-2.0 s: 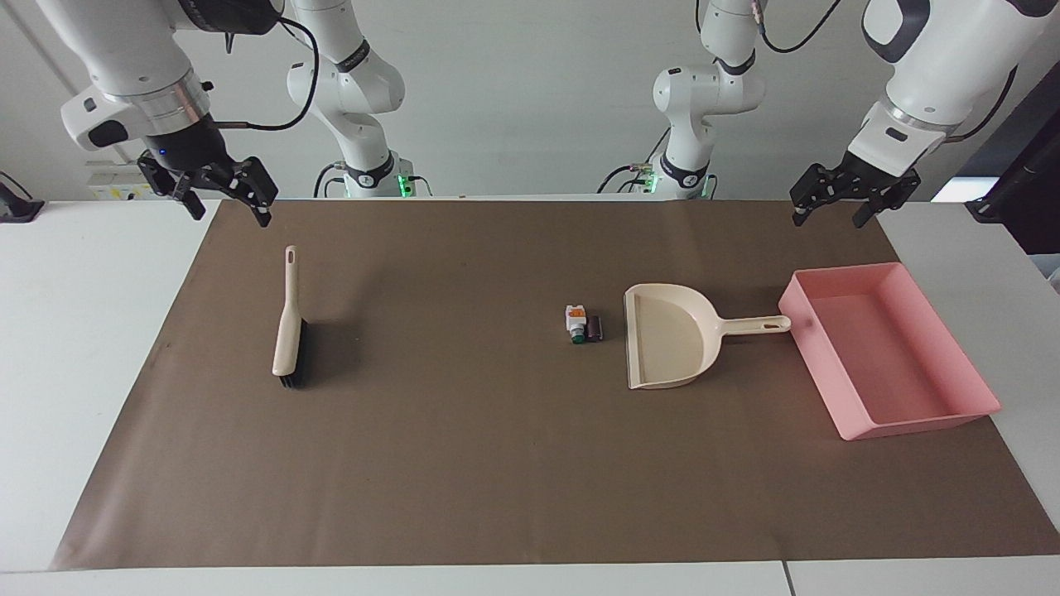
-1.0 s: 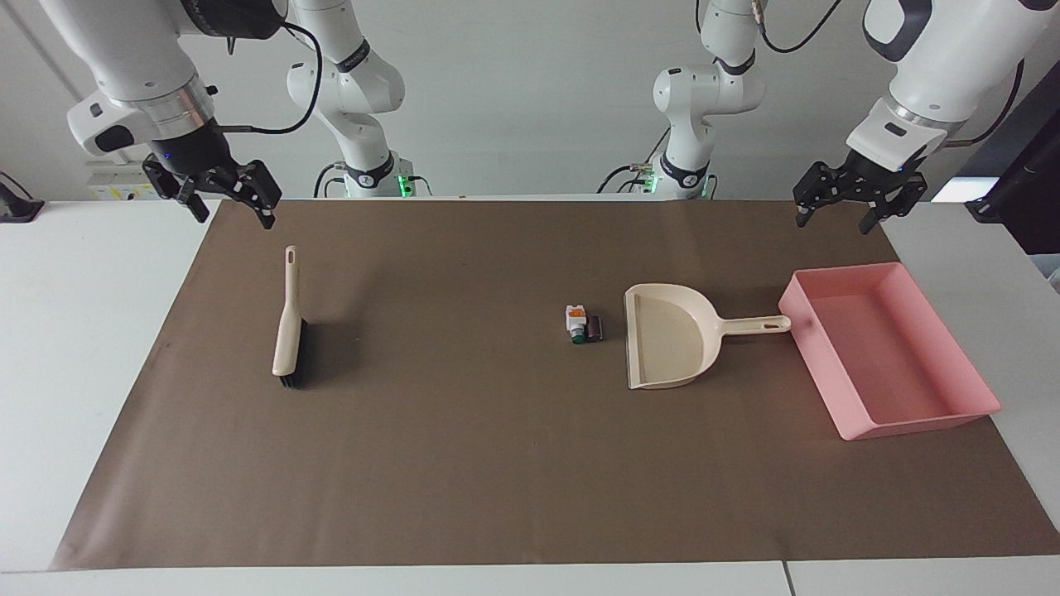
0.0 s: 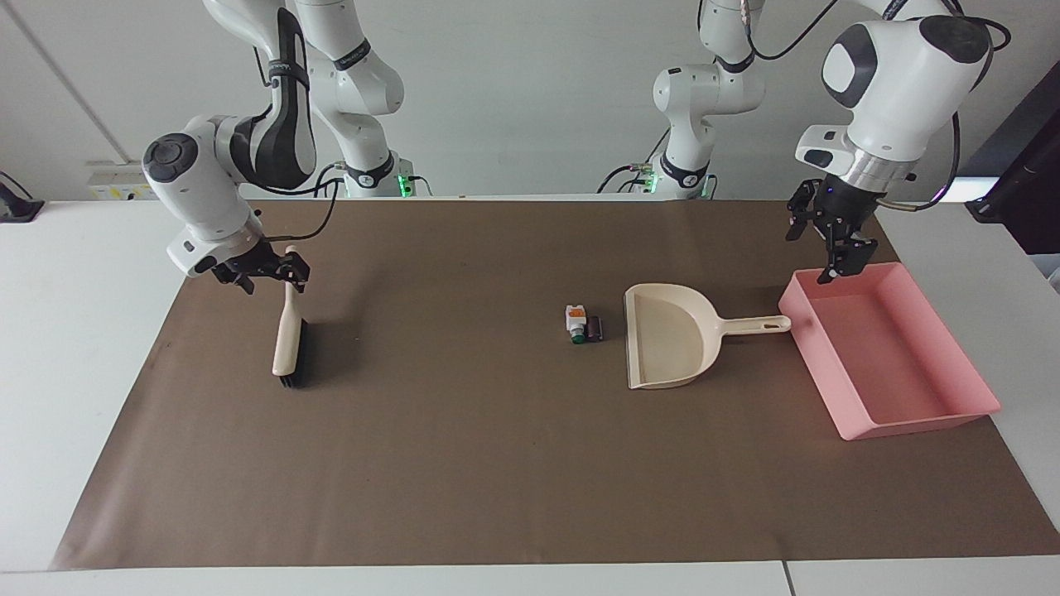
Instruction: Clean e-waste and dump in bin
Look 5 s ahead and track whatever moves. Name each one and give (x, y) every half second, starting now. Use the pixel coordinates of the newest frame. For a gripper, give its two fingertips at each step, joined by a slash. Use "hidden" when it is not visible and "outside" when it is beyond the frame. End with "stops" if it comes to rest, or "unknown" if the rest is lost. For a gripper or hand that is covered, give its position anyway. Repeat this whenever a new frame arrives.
beige hand brush: (290, 328) (290, 328) (290, 328) (290, 328) (290, 328) (290, 325) (349, 319) (443, 300) (506, 292) (546, 307) (568, 305)
beige dustpan: (681, 334) (681, 334) (681, 334) (681, 334) (681, 334) (681, 342) (691, 331) (679, 322) (666, 323) stops
robot's left gripper: (795, 240)/(825, 279) (759, 273)/(778, 312) (751, 307)/(766, 347) (737, 314)/(753, 352) (737, 316)/(750, 348) (737, 326)/(743, 340) (750, 313)/(755, 327) (734, 304)/(738, 318) (722, 305)/(726, 318) stops
robot's right gripper: (253, 291)/(300, 290) (266, 288)/(312, 285) (272, 288)/(314, 285) (278, 289)/(312, 286) (285, 290)/(307, 288) (292, 287)/(304, 287) (347, 279)/(360, 280) (449, 259)/(461, 259) (498, 253)/(510, 253) (538, 270)/(550, 269) (552, 268)/(562, 268)

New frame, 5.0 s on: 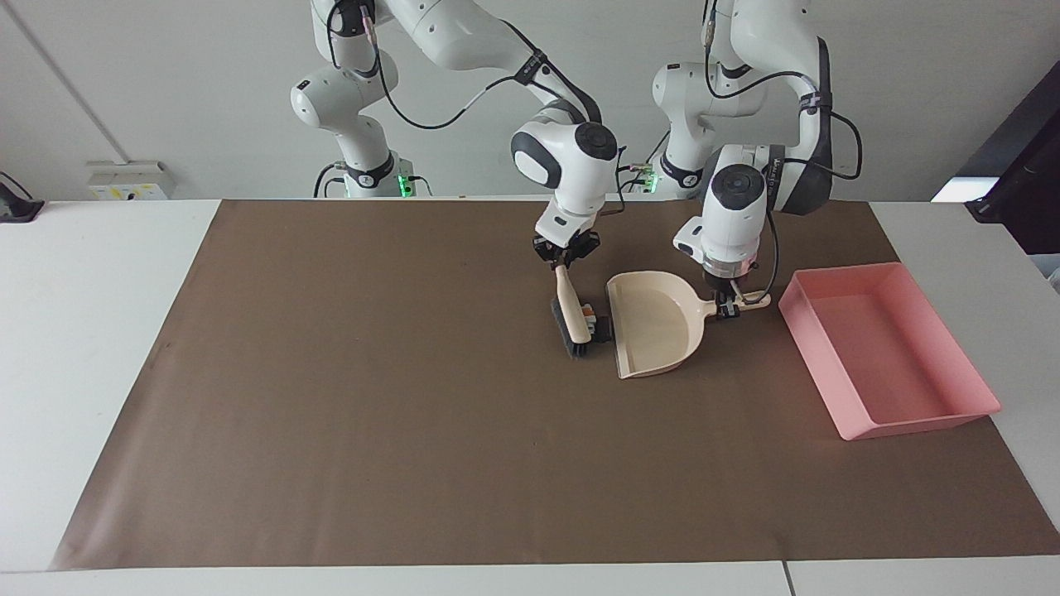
beige hand brush: (570, 305) (624, 292) (634, 288) (547, 272) (375, 317) (277, 340) (280, 339) (286, 337) stops
beige dustpan: (662, 321) (661, 321) (662, 324) (664, 320) (731, 310) (852, 294) (901, 298) (929, 308) (957, 297) (888, 295) (757, 312)
white and green push-button switch: (588, 321) (643, 315) hidden (644, 311) (710, 301) (831, 285) (877, 289) (874, 305) (843, 328) hidden (833, 336)
dark cylindrical capacitor: (605, 328) (674, 337) (684, 341) (684, 338) (755, 330) (882, 310) (912, 312) (854, 325) hidden hidden hidden
robot's left gripper: (719, 305)/(723, 318) (717, 304)/(722, 317) (719, 308)/(723, 321) (719, 307)/(724, 320) (790, 292)/(798, 306) (915, 270)/(927, 283) (988, 268)/(999, 282) (1009, 278)/(1018, 293) (1043, 266)/(1050, 283) (985, 253)/(994, 269) (814, 298)/(817, 313)
robot's right gripper: (555, 268)/(565, 267) (608, 256)/(619, 253) (614, 253)/(625, 250) (538, 231)/(551, 230) (377, 271)/(390, 272) (283, 294)/(295, 294) (283, 299)/(295, 298) (289, 296)/(300, 295) (288, 296)/(300, 295) (287, 296)/(301, 295) (251, 302)/(298, 299)

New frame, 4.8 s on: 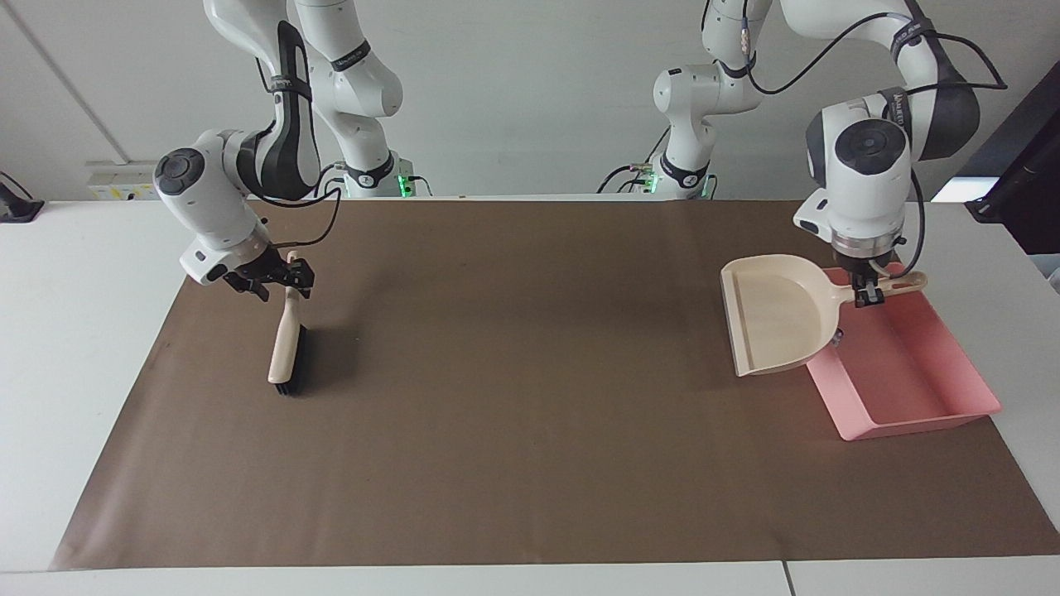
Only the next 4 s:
beige dustpan: (792, 310) (688, 316) (674, 318) stops
robot's left gripper: (863, 287)/(868, 302) (743, 304)/(745, 318) (730, 308)/(732, 321) (731, 299)/(737, 321) (756, 276)/(799, 297) (768, 270)/(821, 277) (811, 225)/(871, 230) (811, 220)/(870, 222) (810, 220)/(868, 222)
robot's right gripper: (270, 298)/(306, 296) (233, 297)/(286, 298) (193, 225)/(250, 232) (190, 213)/(248, 220) (199, 214)/(256, 221) (196, 211)/(252, 220) (198, 212)/(255, 220) (204, 212)/(262, 219) (206, 211)/(266, 218)

